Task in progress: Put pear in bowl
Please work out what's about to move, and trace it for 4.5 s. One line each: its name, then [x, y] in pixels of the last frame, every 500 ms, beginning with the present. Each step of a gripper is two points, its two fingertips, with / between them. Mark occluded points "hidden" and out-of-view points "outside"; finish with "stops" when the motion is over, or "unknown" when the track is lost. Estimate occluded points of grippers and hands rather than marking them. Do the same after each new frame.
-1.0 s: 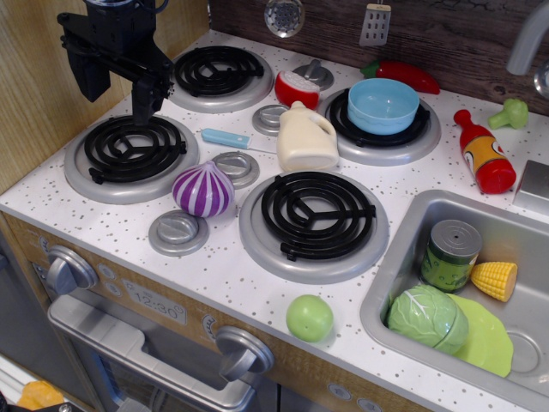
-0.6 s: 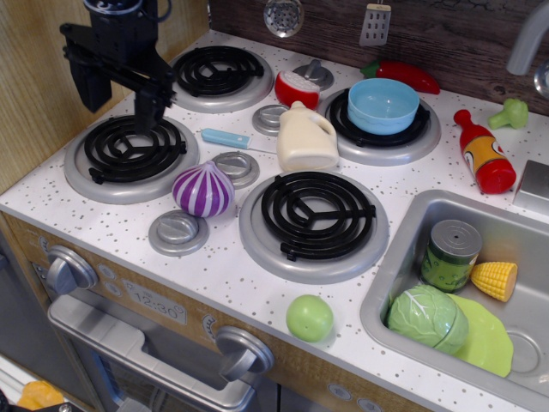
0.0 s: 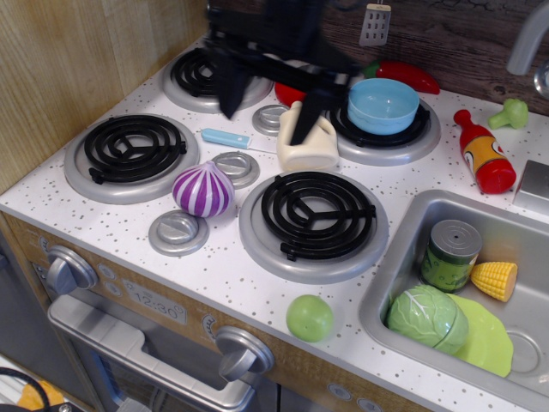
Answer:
green toy pear: [310, 318] [310, 318] [310, 318] [306, 315] [287, 304] [286, 276] [300, 191] [316, 100] [337, 84] [353, 77]
black robot gripper: [228, 118]/[295, 145] [314, 213]/[385, 238] [300, 282]/[369, 306] [274, 305]/[339, 329] [251, 324]/[309, 341] [252, 297]/[308, 312] [265, 206]/[321, 223] [283, 115]/[333, 132] [308, 96]/[353, 113] [325, 88]/[365, 105]

